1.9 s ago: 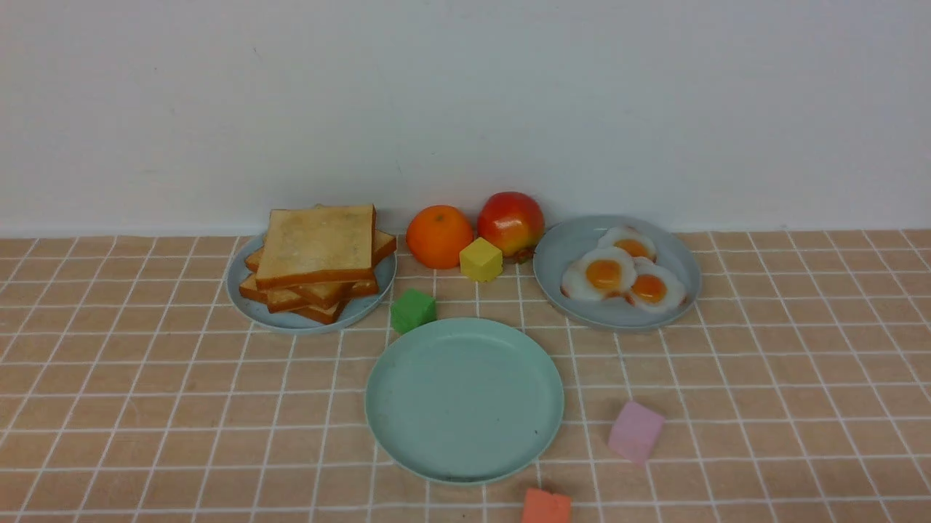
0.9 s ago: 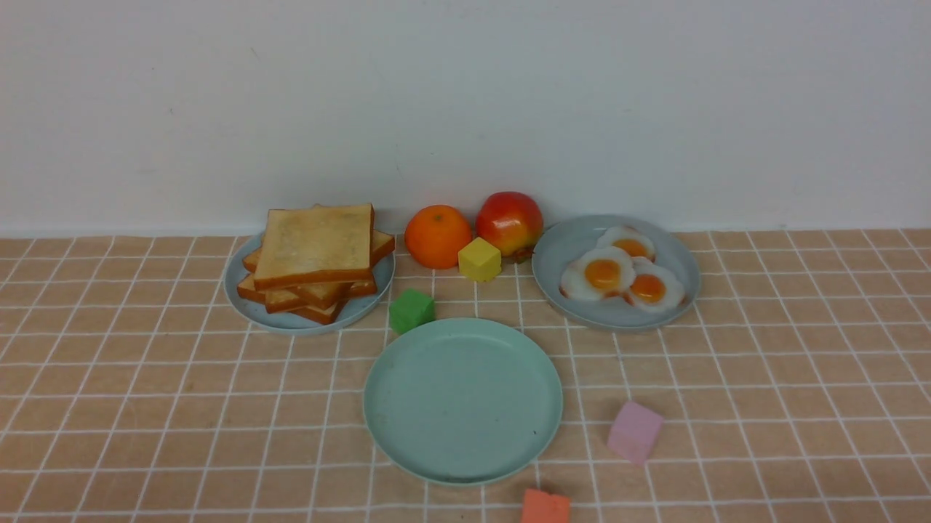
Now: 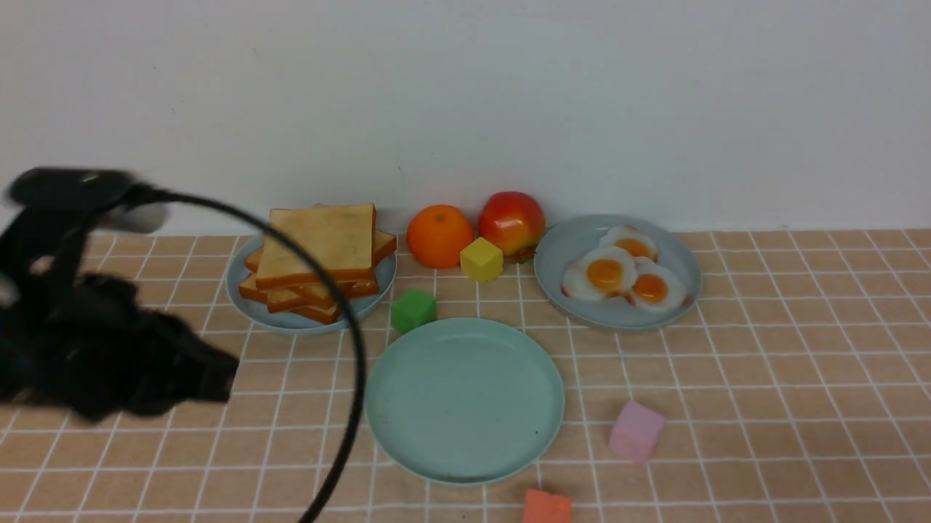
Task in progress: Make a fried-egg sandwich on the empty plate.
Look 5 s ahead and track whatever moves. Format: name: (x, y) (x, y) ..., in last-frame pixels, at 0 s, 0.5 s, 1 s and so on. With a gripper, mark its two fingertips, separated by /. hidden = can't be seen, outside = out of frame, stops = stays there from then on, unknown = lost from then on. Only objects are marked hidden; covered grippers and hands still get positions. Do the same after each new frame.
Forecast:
toast slice: (317, 245) (317, 245) (317, 245) (319, 245) (319, 244) (313, 244) (305, 244) (328, 242) (424, 356) (460, 400) (463, 405)
robot's left gripper: (222, 377)/(222, 377) (299, 249)/(299, 249) (310, 247)/(321, 271) (317, 247)/(331, 280) (321, 249)/(332, 276) (320, 246)/(334, 280) (325, 266)/(329, 274) (374, 206)/(375, 208) (488, 397)/(489, 400) (485, 389)/(507, 433) (456, 191)/(459, 193)
robot's right gripper: outside outside outside outside outside outside outside outside outside outside (827, 339)/(867, 329)

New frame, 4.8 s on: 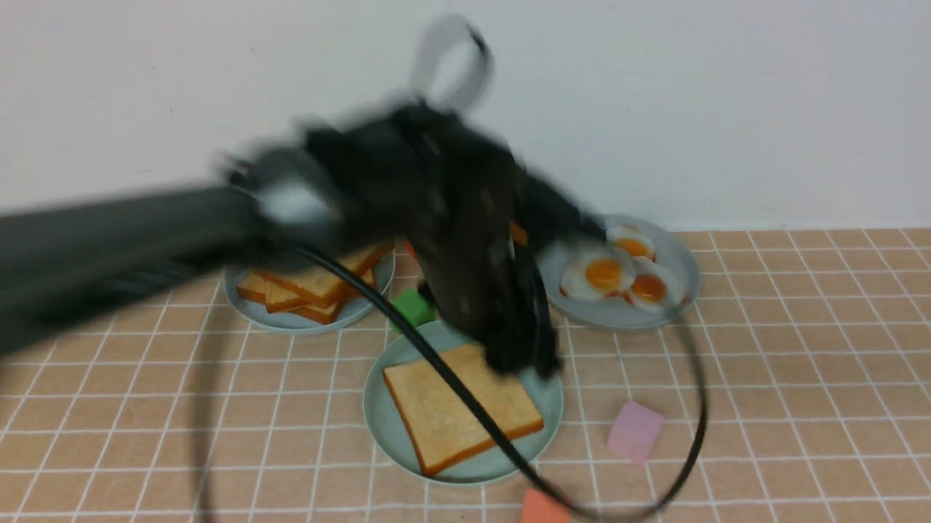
fried egg: (599, 273) (599, 273) (599, 273) (599, 273) (597, 273) (590, 271) (584, 266) (594, 252) (592, 252) (464, 376) (461, 387)
fried egg: (650, 286) (650, 286) (650, 286) (650, 286) (647, 286) (637, 285) (626, 285) (623, 286) (620, 288) hidden hidden
robot's left gripper: (480, 322)/(521, 369) (318, 250)/(318, 250) (165, 413)/(165, 413) (171, 419)/(171, 419) (175, 424)/(175, 424) (176, 425)/(176, 425) (176, 425)/(176, 426) (175, 429)/(176, 429) (156, 450)/(159, 451) (146, 437)/(149, 439) (144, 435)/(149, 439)
robot's right gripper: outside (722, 306)/(758, 304) (631, 256)/(660, 259) (618, 248)/(646, 257) (605, 253)/(633, 263) (601, 251)/(622, 260) (600, 255)/(614, 260) (597, 260)/(603, 262) (619, 224)/(625, 225) (482, 336)/(489, 338) (471, 359)/(501, 370)

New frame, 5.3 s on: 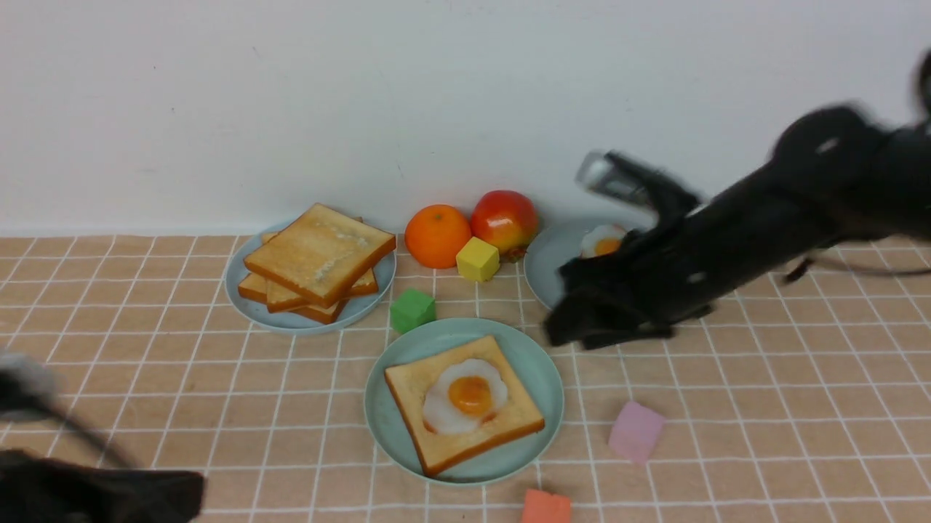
toast slice: (320, 254) (320, 254) (320, 254) (320, 254) (320, 254) (338, 266) (444, 389) (447, 384) (448, 372) (455, 373) (458, 380)
robot's left gripper: (184, 488)/(187, 489) (316, 304)/(316, 304) (329, 243)/(344, 252) (334, 240)/(369, 264) (343, 247)/(371, 268) (343, 225)/(354, 232) (484, 386)/(491, 398) (487, 389)/(492, 401) (488, 375)/(493, 387) (491, 385)/(496, 397) (505, 378)/(510, 390)
robot's right gripper: (541, 337)/(573, 342) (865, 306)/(866, 306) outside outside outside outside outside outside outside outside outside

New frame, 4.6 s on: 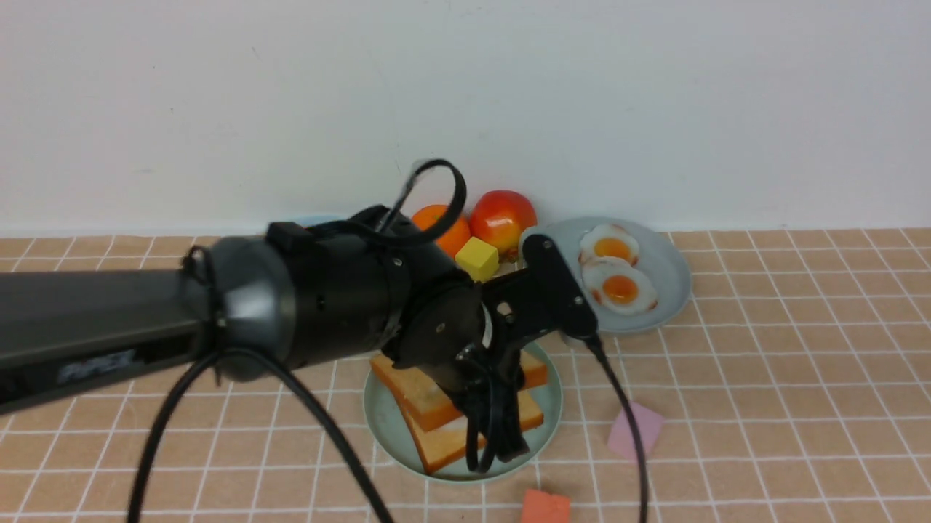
toast slice: (457, 373) (459, 381) (461, 389) (463, 397) stops
robot's left gripper: (498, 378)/(503, 390) (502, 382)/(506, 394) (499, 401)/(503, 412) (496, 392)/(508, 426) (504, 362)/(522, 399) (333, 224)/(333, 224) (204, 444)/(205, 444) (212, 460)/(212, 461) (212, 461)/(212, 461) (215, 469)/(215, 469) (215, 470)/(216, 470)

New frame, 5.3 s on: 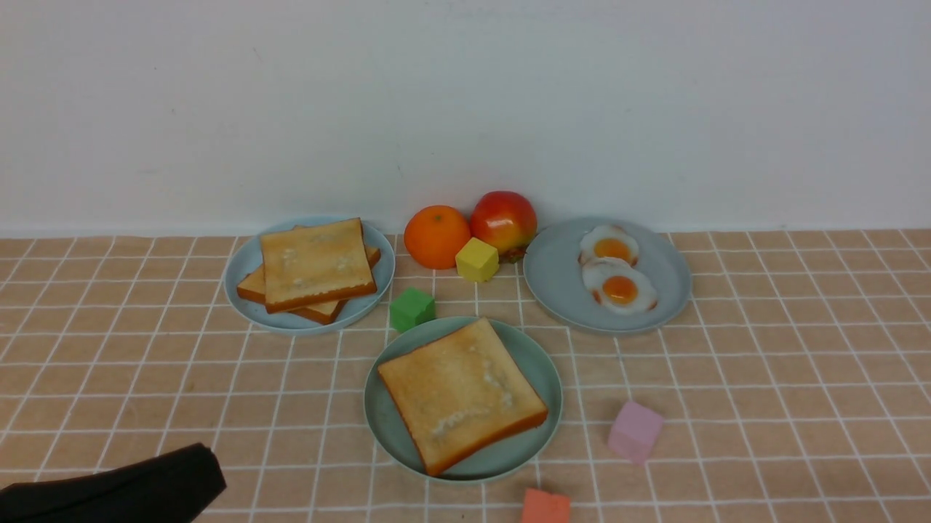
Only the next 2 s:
robot's left gripper: (215, 470)/(216, 470) (34, 367)/(34, 367) outside outside outside

